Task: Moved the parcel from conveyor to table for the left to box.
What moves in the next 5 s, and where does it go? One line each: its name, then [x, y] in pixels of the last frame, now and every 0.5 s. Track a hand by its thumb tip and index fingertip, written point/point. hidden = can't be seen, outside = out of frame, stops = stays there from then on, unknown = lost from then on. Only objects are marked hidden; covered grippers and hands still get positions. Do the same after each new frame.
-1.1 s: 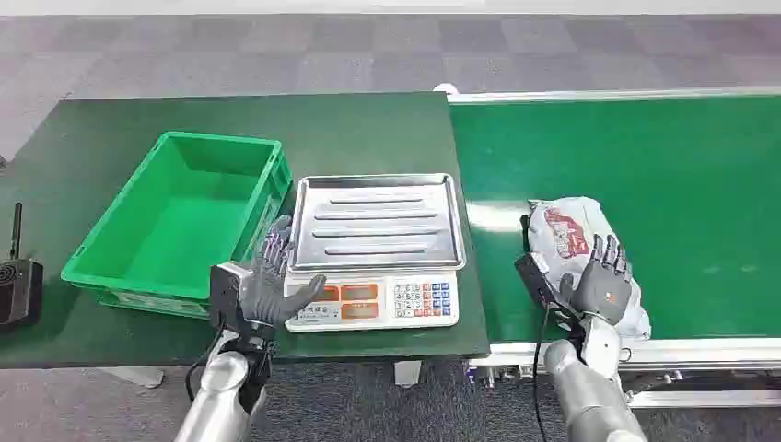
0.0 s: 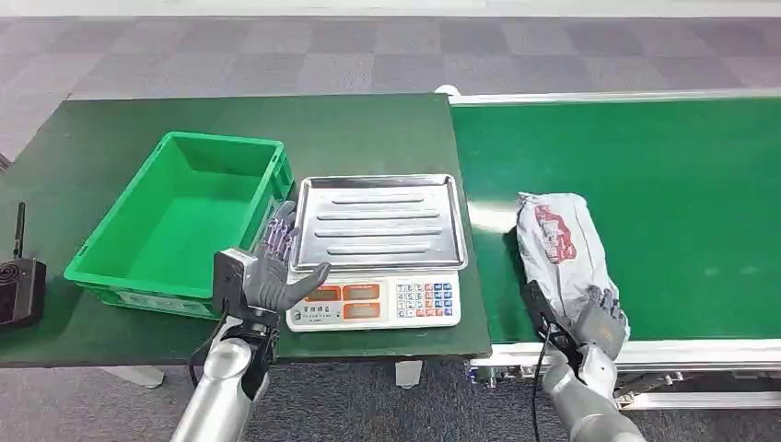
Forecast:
white parcel with red print: [567, 265] [555, 265] [524, 271] [511, 234] [489, 201] [427, 192] [375, 222] [384, 229] [393, 235] [397, 242] [387, 240]
white bag with drawstring: hidden hidden [779, 217] [779, 216] [778, 215] [776, 220] [776, 230] [776, 237] [775, 245] [773, 251] [771, 255]
left robot hand: [327, 265]/[290, 203] [328, 265]/[293, 200] [330, 266]/[292, 197] [329, 265]/[291, 197] [327, 262]/[289, 195] [322, 255]/[285, 188] [325, 253]/[293, 187] [352, 253]/[343, 196] [380, 253]/[393, 205] [396, 256]/[415, 234] [392, 250]/[409, 236]
right robot hand: [561, 315]/[593, 288] [549, 320]/[583, 293] [548, 308]/[570, 291] [530, 272]/[553, 256] [506, 239]/[531, 222] [459, 227]/[483, 200] [416, 236]/[426, 202] [428, 225]/[442, 187] [441, 213]/[459, 172] [445, 204]/[466, 161] [448, 205]/[472, 162]

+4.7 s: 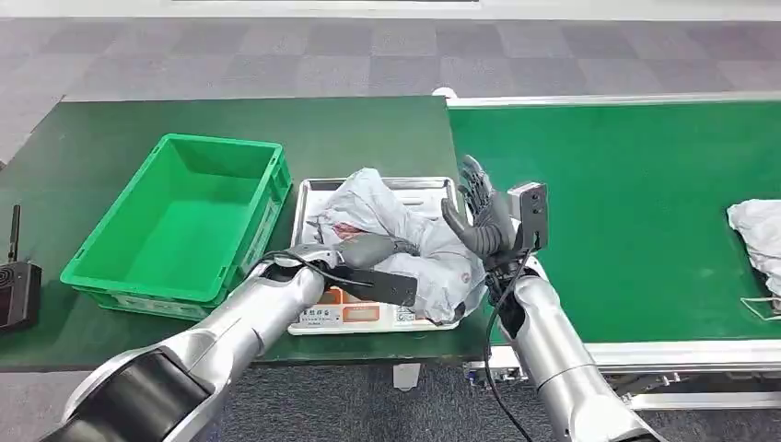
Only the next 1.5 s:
white parcel with red print: [397, 245] [380, 236] [304, 190] [186, 200]
left robot hand: [400, 259]/[417, 250] [387, 244]/[404, 226] [314, 212]/[328, 176] [212, 220]/[215, 180]
right robot hand: [444, 200]/[466, 158] [451, 208]/[475, 165] [475, 228]/[500, 188] [489, 247]/[512, 206]

